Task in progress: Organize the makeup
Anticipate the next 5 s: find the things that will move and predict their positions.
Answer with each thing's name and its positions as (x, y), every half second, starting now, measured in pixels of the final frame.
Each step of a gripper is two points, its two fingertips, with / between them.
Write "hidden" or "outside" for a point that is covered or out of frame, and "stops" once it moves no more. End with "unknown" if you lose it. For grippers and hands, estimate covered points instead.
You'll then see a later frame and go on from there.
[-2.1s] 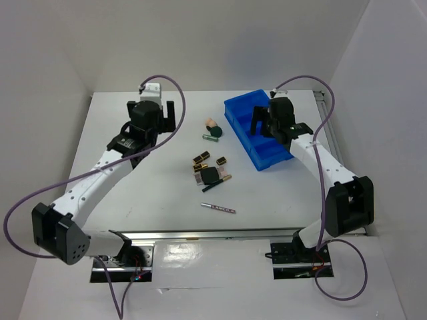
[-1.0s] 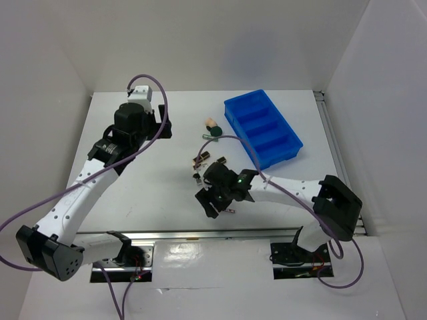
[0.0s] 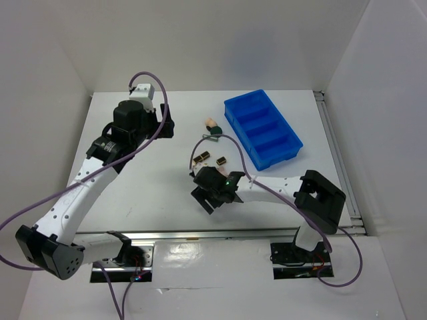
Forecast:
silver and red lip gloss tube: hidden (221, 193) (220, 195) (219, 198) (239, 169) (276, 143) (275, 142) (274, 153) hidden (270, 149) (270, 149)
robot's right gripper: (208, 207)/(220, 195) (211, 194)/(224, 183) (215, 200)/(223, 192) (214, 202)/(214, 202) (234, 161)/(236, 161) (277, 141)/(278, 143) (279, 138)/(279, 139) (276, 135)/(281, 146) (204, 153)/(216, 148) (203, 181)/(219, 173) (214, 189)/(225, 179)

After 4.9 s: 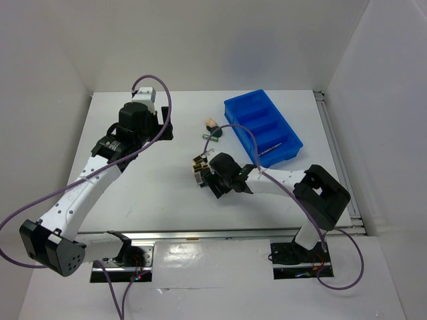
black and gold makeup pencil: (216, 181) (216, 181) (216, 181) (219, 184) (218, 194) (252, 150) (276, 143) (277, 145) (274, 147) (270, 148) (270, 148)
robot's left gripper: (148, 126)/(171, 126) (148, 126)/(171, 126) (148, 127)/(172, 127) (149, 127)/(172, 127) (149, 127)/(172, 127) (150, 127)/(173, 127) (150, 128)/(174, 129) (151, 128)/(174, 129) (151, 129)/(175, 129) (144, 133)/(168, 130) (138, 135)/(161, 131)
robot's right gripper: (215, 191)/(226, 182) (211, 182)/(221, 173) (212, 185)/(220, 176) (214, 186)/(217, 182) (213, 195)/(214, 193) (249, 144)/(251, 144) (277, 139)/(278, 141) (280, 139)/(281, 145) (276, 137)/(279, 143) (189, 160)/(207, 151) (197, 176)/(212, 162)

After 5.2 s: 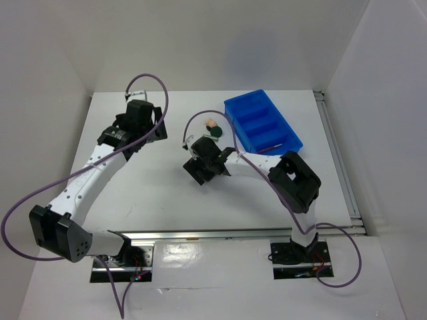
black square compact: (207, 171) (207, 171) (207, 167) (229, 145) (259, 128) (260, 137) hidden (260, 137) stops
robot's left gripper: (137, 135)/(161, 130) (137, 135)/(161, 130) (137, 135)/(161, 130) (136, 133)/(160, 128) (136, 132)/(160, 128) (137, 133)/(160, 128) (135, 133)/(159, 128) (131, 131)/(155, 125) (126, 132)/(150, 124) stops
robot's right gripper: (199, 178)/(213, 163) (200, 178)/(212, 166) (201, 173)/(213, 163) (225, 139)/(241, 135) (252, 125)/(267, 125) (251, 127)/(271, 127) (210, 135)/(219, 131) (197, 165)/(208, 151) (197, 177)/(207, 160) (198, 180)/(207, 164) (199, 178)/(205, 168)

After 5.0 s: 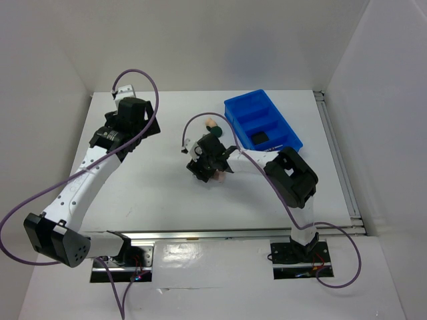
eyeshadow palette: (209, 174) (210, 176) (213, 174) (225, 158) (256, 134) (270, 131) (265, 132) (263, 133) (263, 137) hidden hidden
robot's left gripper: (128, 131)/(152, 124) (129, 132)/(152, 125) (129, 132)/(153, 125) (130, 132)/(153, 125) (129, 131)/(153, 123) (130, 130)/(153, 123) (130, 131)/(154, 124) (132, 132)/(155, 125) (161, 142)/(177, 141) (183, 159)/(198, 159) (188, 164)/(201, 162)
robot's right gripper: (199, 178)/(205, 168) (201, 183)/(209, 170) (205, 184)/(212, 175) (210, 157)/(220, 149) (251, 118)/(264, 119) (271, 131)/(277, 141) (270, 120)/(273, 132) (265, 116)/(270, 132) (244, 112)/(249, 116) (214, 148)/(228, 147) (215, 158)/(229, 157)

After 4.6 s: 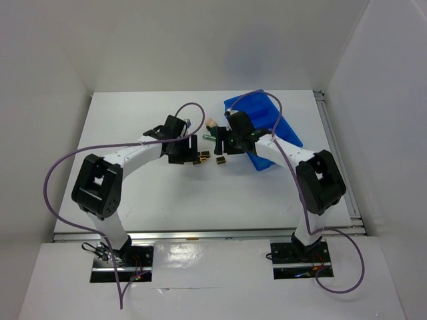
black and gold lipstick cap: (221, 160) (221, 160) (221, 160) (221, 160) (220, 160) (220, 161) (218, 161) (215, 161) (213, 160) (209, 160) (206, 158)
robot's left gripper: (184, 163)/(199, 162) (188, 165)/(201, 162) (189, 165)/(199, 163) (185, 166)/(196, 164) (185, 163)/(195, 160) (186, 165)/(194, 162) (188, 165)/(195, 163) (186, 160)/(194, 157) (186, 161)/(194, 158) (190, 160)/(196, 158) (192, 158)/(197, 157)
robot's right gripper: (215, 152)/(228, 151) (215, 159)/(229, 158) (215, 161)/(226, 161) (217, 158)/(227, 158) (219, 157)/(227, 158) (219, 158)/(225, 159) (218, 158)/(222, 159) (215, 157)/(219, 158) (211, 158)/(217, 159) (209, 158)/(214, 160) (205, 156)/(210, 156)

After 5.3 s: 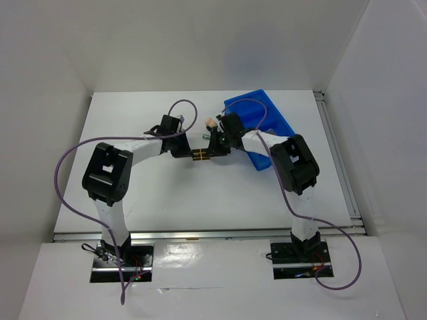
black and gold lipstick base: (200, 157) (200, 156) (199, 157) (206, 163) (211, 168) (209, 167) (206, 165) hidden hidden hidden hidden
black and gold lipstick cap: (206, 157) (205, 156) (205, 156) (211, 160) (216, 164) (216, 165) hidden hidden hidden hidden hidden
robot's left gripper: (193, 155)/(193, 155) (193, 154)/(193, 154) (193, 154)/(193, 154) (206, 177)/(206, 177) (198, 173)/(198, 173) (174, 160)/(178, 160) (175, 161)/(178, 160) (175, 161)/(179, 160) (176, 157)/(179, 156) (175, 157)/(179, 156) (172, 152)/(176, 151)
robot's right gripper: (206, 155)/(209, 155) (205, 155)/(209, 155) (205, 155)/(208, 155) (203, 157)/(217, 158) (207, 158)/(222, 160) (203, 167)/(213, 169) (205, 166)/(210, 166) (228, 130)/(233, 132) (256, 119)/(260, 123) (246, 113)/(254, 117) (193, 136)/(205, 132)

